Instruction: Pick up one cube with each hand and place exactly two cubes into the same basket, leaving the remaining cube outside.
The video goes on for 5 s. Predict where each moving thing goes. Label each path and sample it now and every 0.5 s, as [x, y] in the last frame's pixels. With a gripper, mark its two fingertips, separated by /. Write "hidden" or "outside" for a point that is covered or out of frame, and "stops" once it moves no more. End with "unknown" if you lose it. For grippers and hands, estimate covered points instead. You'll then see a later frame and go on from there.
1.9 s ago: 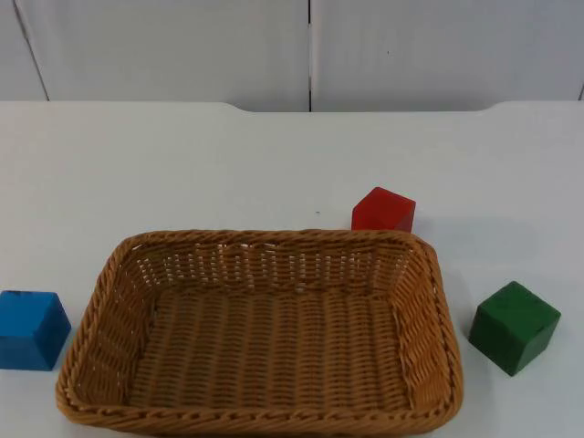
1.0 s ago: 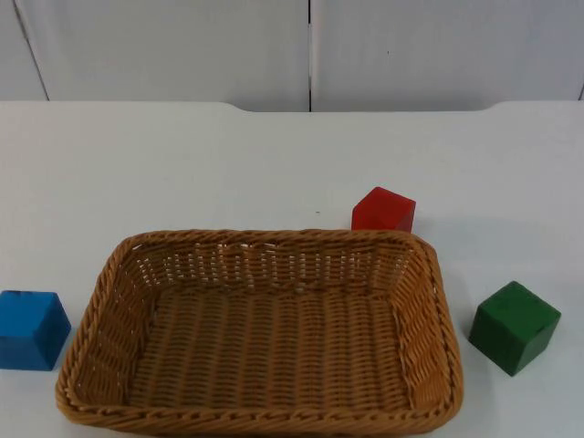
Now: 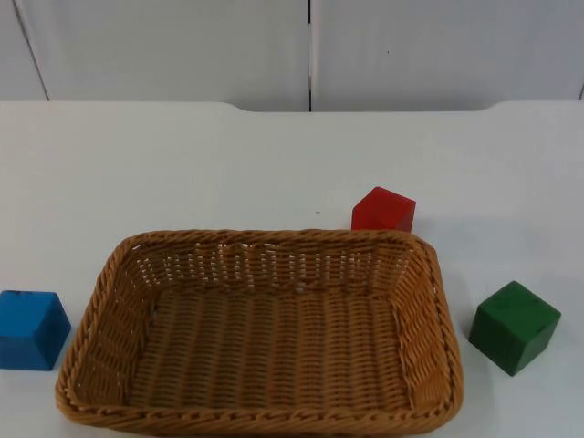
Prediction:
robot's left gripper: outside outside outside outside outside outside/[30, 249] outside/[42, 284] outside/[45, 299] outside/[51, 334] outside/[51, 345] outside/[50, 340]
robot's right gripper: outside outside outside outside outside [559, 338]/outside [501, 318]/[553, 269] [491, 336]/[543, 289] [487, 350]/[538, 303] [479, 356]/[533, 313] [477, 355]/[532, 312]

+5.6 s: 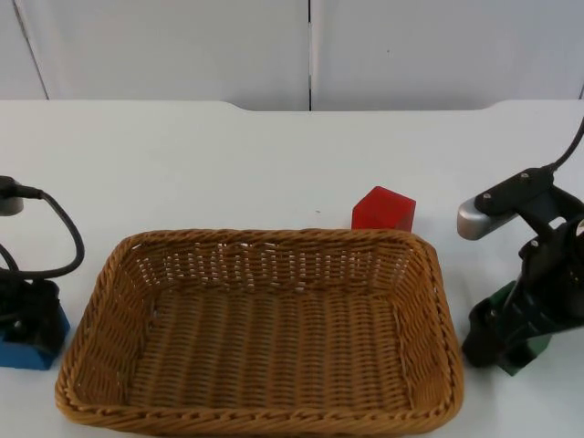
blue cube: [26, 328] [15, 306] [4, 284] hidden hidden hidden [2, 128] [64, 157] [151, 224] [175, 258] [194, 303]
green cube: [514, 328] [524, 295] [534, 262] [551, 205] [570, 141] [580, 104] [578, 105] [535, 120] [415, 194] [386, 264] [381, 297]
robot's left gripper: outside/[45, 338] outside/[29, 341] outside/[15, 302] outside outside outside outside [44, 179]/[91, 184] [127, 229]/[171, 239] [153, 262]/[192, 273] [174, 308]/[211, 319]
robot's right gripper: [480, 352]/[529, 313] [490, 345]/[520, 323] [501, 292]/[532, 270] [544, 145]/[582, 122] [561, 113]/outside [560, 112]/outside [551, 116]/outside [527, 125]/[566, 104] [384, 211]/[417, 185] [355, 281]/[386, 254] [350, 311]/[381, 285]

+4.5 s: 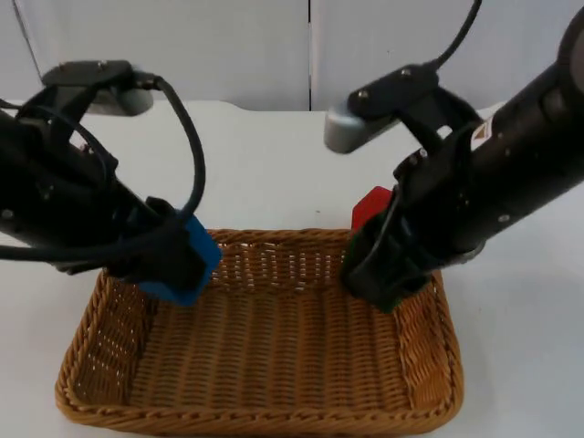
blue cube: [175, 258] [194, 303] [203, 318] [212, 334] [219, 346] stops
green cube: [386, 264] [381, 297] [375, 304] [370, 312] [366, 318] stops
robot's left gripper: [153, 262]/[192, 273] [174, 308]/[211, 319] [180, 336]/[215, 346] [181, 336]/[217, 346] [181, 303]/[235, 318] [143, 76]/[210, 96] outside outside outside outside outside
robot's right gripper: [355, 281]/[386, 254] [350, 311]/[381, 285] [347, 325]/[378, 300] [344, 326]/[380, 297] [334, 253]/[376, 224] [378, 1]/outside outside outside outside outside outside

